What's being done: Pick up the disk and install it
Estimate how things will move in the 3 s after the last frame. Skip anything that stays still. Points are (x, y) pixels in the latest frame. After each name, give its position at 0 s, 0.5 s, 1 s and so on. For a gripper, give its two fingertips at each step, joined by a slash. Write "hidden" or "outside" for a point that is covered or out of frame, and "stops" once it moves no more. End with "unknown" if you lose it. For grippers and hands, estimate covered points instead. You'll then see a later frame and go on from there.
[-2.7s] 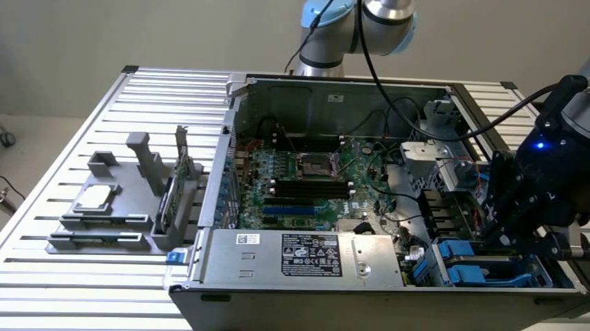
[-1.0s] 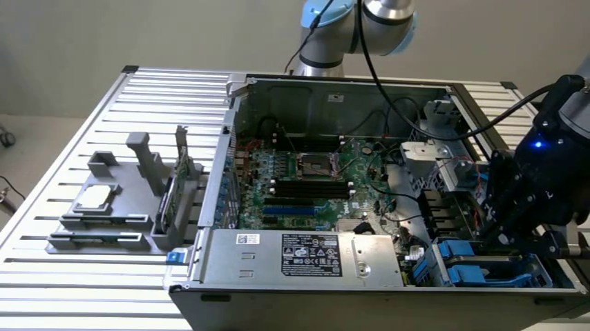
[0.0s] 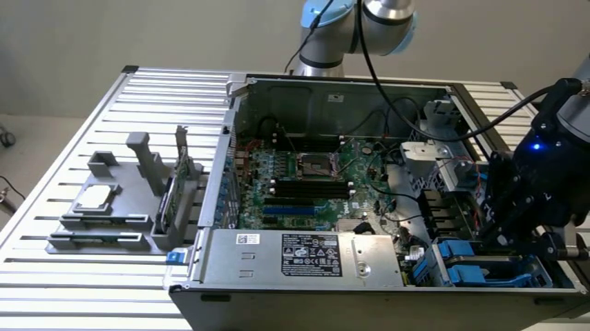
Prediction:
gripper: (489, 247)/(487, 242) (489, 248)/(486, 243) (488, 248)/(486, 243) (490, 250)/(485, 239) (492, 247)/(487, 236) (481, 246)/(477, 235) (469, 246)/(465, 235)

